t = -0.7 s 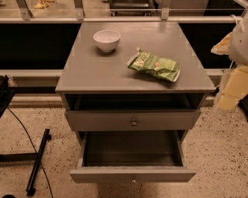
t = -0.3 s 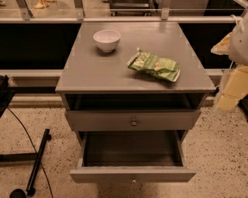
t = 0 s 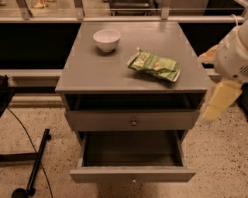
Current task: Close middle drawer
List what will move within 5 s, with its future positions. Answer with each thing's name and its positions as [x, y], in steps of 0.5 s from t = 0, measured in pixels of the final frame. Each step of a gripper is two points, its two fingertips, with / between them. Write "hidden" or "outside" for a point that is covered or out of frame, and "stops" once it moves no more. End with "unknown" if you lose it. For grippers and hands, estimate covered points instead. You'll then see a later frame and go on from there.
robot gripper: [198, 59]/[203, 122] [185, 92]/[192, 154] [177, 105]/[186, 164] [171, 119]/[181, 175] [165, 139]/[171, 175] [160, 155]/[163, 169] [160, 160]/[162, 167] [160, 167]/[160, 170] [160, 178]/[161, 182] [160, 186]/[161, 189] [159, 189]/[160, 191]

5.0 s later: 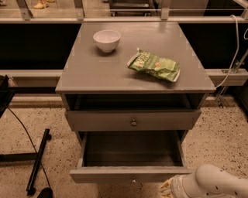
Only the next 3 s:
grey drawer with round knob: [133, 155] [133, 154] [133, 152] [132, 148] [132, 142] [132, 139] [131, 135]
robot gripper: [159, 189]/[160, 191] [158, 182]/[158, 185] [156, 176]/[157, 179] [154, 167]/[155, 170] [152, 157]/[152, 160] [151, 152]/[151, 155] [149, 147]/[150, 149]

